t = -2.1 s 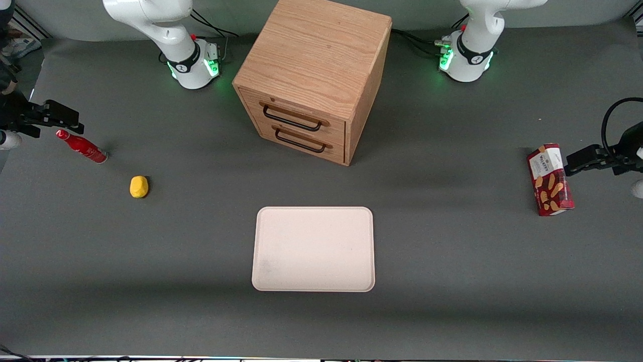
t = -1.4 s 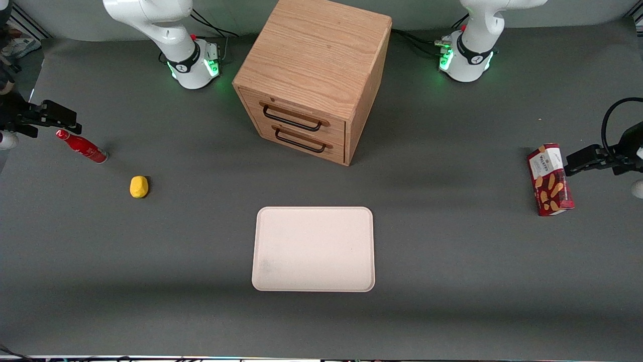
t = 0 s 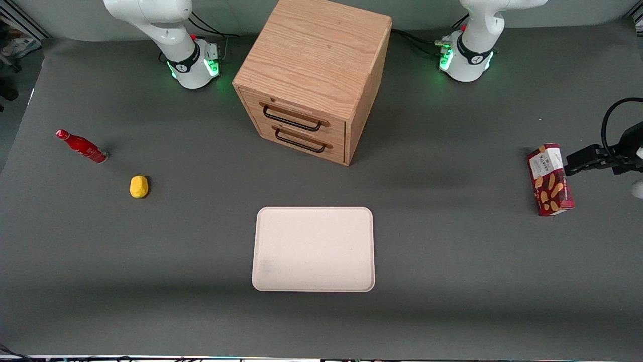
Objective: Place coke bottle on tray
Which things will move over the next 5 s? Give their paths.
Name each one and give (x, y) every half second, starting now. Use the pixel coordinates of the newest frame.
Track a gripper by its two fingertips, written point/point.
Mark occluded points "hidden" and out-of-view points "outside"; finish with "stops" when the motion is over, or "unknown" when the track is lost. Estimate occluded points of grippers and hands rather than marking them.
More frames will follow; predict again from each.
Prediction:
red coke bottle: (84, 147) (84, 147) (84, 147) (84, 147) (84, 147) (84, 147) (84, 147) (84, 147) (82, 145) (60, 137) (23, 120)
gripper: outside/(3, 85) outside/(6, 91) outside/(29, 106) (21, 128)/(52, 124) (35, 138)/(64, 134) (49, 140)/(77, 136) (50, 139)/(77, 135) (64, 139)/(73, 137) (65, 137)/(74, 135) (34, 131)/(43, 129) outside

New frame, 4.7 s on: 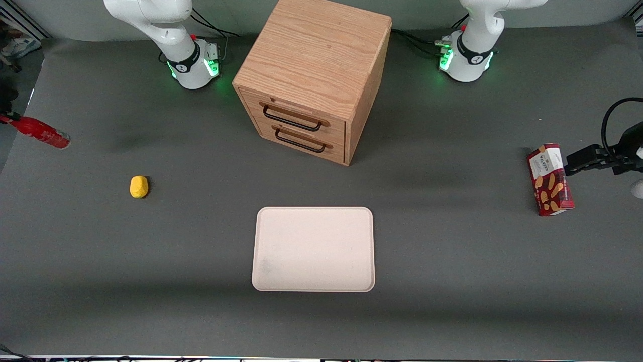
red coke bottle: (39, 131) (7, 109) (17, 114) (83, 135) (175, 154) (226, 178) (242, 208) (254, 228) (259, 240) (262, 246) (263, 246)
gripper: (9, 122)/(20, 120) outside outside (40, 122)/(55, 117) (159, 144)/(173, 142) (205, 163)/(218, 162) (226, 201)/(238, 201) (239, 222)/(250, 222) (246, 235)/(256, 236) (248, 239)/(258, 240) (248, 240)/(259, 241)

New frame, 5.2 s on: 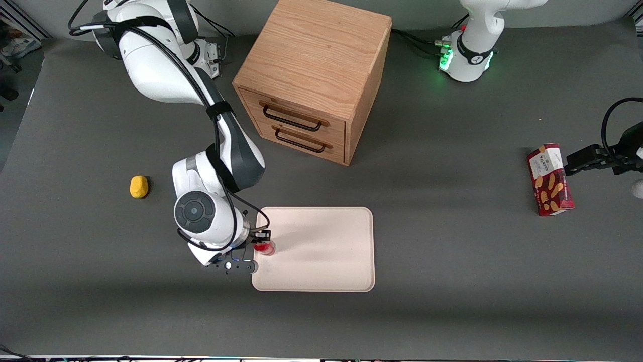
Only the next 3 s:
gripper: (246, 240)/(262, 241) (237, 240)/(268, 241) (210, 205)/(246, 206) (147, 153)/(186, 155) (77, 134)/(114, 132) (52, 141)/(89, 141) (38, 149)/(75, 149)

